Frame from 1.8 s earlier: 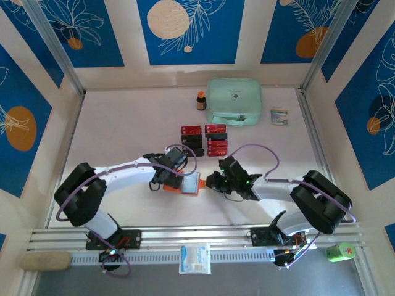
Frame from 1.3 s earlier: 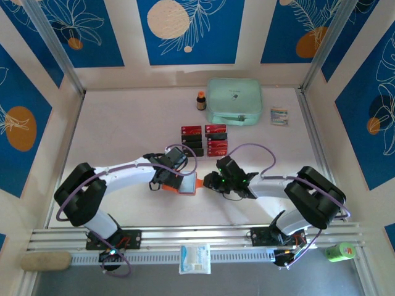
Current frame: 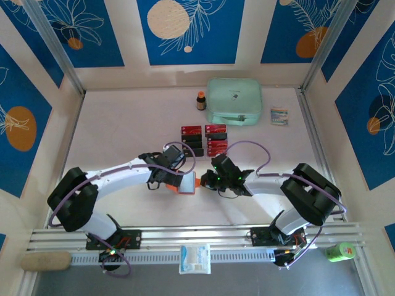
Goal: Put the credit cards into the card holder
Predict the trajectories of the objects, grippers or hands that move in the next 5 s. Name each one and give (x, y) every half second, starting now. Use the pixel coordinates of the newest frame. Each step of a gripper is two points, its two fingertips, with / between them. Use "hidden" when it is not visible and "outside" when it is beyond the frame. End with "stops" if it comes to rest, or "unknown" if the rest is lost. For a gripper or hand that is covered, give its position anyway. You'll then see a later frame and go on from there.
robot's left gripper: (154, 170)/(175, 177) (149, 177)/(170, 183) (150, 176)/(171, 182) (150, 176)/(171, 182) (149, 177)/(171, 181) (148, 181)/(169, 185) (154, 179)/(175, 180) (159, 171)/(180, 171) (174, 167)/(192, 161) (175, 175)/(191, 168) (169, 179)/(186, 173)
robot's right gripper: (202, 181)/(203, 181) (204, 182)/(205, 182) (203, 177)/(204, 177) (192, 178)/(192, 178) (189, 180)/(189, 180) (183, 179)/(183, 179) (187, 184)/(187, 184) stops

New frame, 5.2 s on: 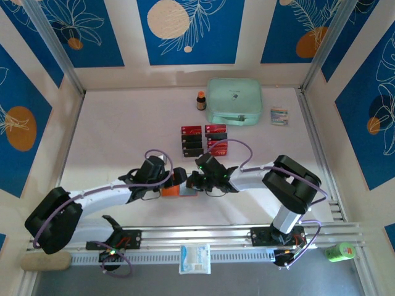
robot's left gripper: (167, 181)/(184, 175) (166, 181)/(183, 176) (166, 181)/(184, 176) (167, 179)/(186, 179) (168, 181)/(187, 184) (167, 181)/(187, 185) (167, 181)/(187, 185) (168, 181)/(183, 184) stops
robot's right gripper: (188, 184)/(188, 184) (194, 180)/(194, 180) (202, 184)/(202, 184) (201, 182)/(202, 182) (196, 177)/(196, 177) (194, 178)/(194, 178) (191, 179)/(191, 179) (191, 179)/(191, 179) (190, 176)/(192, 177) stops

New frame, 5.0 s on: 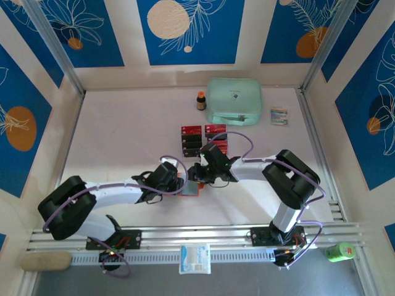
robot's left gripper: (169, 181)/(180, 183) (166, 179)/(182, 182) (153, 173)/(174, 176) (147, 174)/(167, 175) (147, 178)/(168, 178) (147, 184)/(167, 185) (147, 185)/(167, 185) (151, 178)/(172, 178) (150, 185)/(170, 185) stops
robot's right gripper: (188, 178)/(192, 179) (184, 177)/(189, 178) (176, 172)/(185, 175) (169, 171)/(179, 175) (168, 173)/(178, 177) (170, 173)/(180, 178) (176, 175)/(180, 176) (178, 180)/(180, 181) (181, 176)/(182, 177) (175, 150)/(177, 150) (175, 158)/(177, 157)

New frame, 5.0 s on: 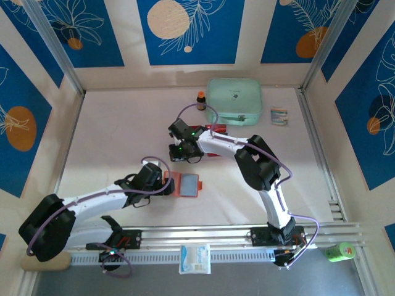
clear rack of red and black cards: (204, 142) (206, 141) (215, 136) (221, 133) stops
robot's right gripper: (174, 158)/(177, 157) (178, 160)/(180, 159) (190, 149)/(192, 149) (191, 163)/(199, 162) (199, 180)/(210, 180) (204, 180)/(206, 180) (212, 176)/(212, 176) (196, 184)/(209, 183) (208, 184)/(208, 184) (211, 181)/(213, 181) (207, 148)/(221, 148)

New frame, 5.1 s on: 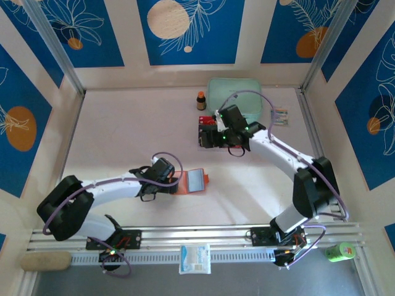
black credit card: (209, 142) (208, 142) (208, 142) (207, 141) (207, 143) (208, 143) (208, 143) (201, 139) (201, 163) (199, 173) (196, 175)
robot's left gripper: (152, 182)/(173, 184) (153, 182)/(173, 184) (153, 181)/(174, 184) (154, 181)/(174, 183) (154, 181)/(174, 183) (155, 180)/(175, 182) (155, 180)/(175, 182) (156, 179)/(176, 181) (161, 176)/(181, 178) (159, 180)/(178, 182) (158, 181)/(178, 182)
robot's right gripper: (206, 142)/(220, 140) (203, 141)/(212, 135) (205, 143)/(212, 136) (207, 142)/(209, 140) (208, 143)/(209, 142) (208, 143)/(211, 140) (209, 141)/(210, 141) (202, 134)/(203, 134) (203, 158)/(204, 158) (203, 175)/(204, 175) (200, 173)/(201, 173)

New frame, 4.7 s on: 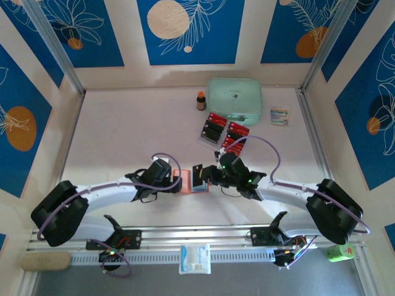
black credit card: (197, 175) (196, 175) (194, 175) (193, 176) (193, 176) (192, 178) (192, 178) (192, 178) stops
robot's right gripper: (202, 173)/(202, 173) (200, 172)/(200, 172) (198, 173)/(198, 173) (197, 173)/(197, 173) (197, 174)/(197, 174) (196, 175)/(197, 175) (197, 175)/(197, 175) (197, 176)/(197, 176) stops

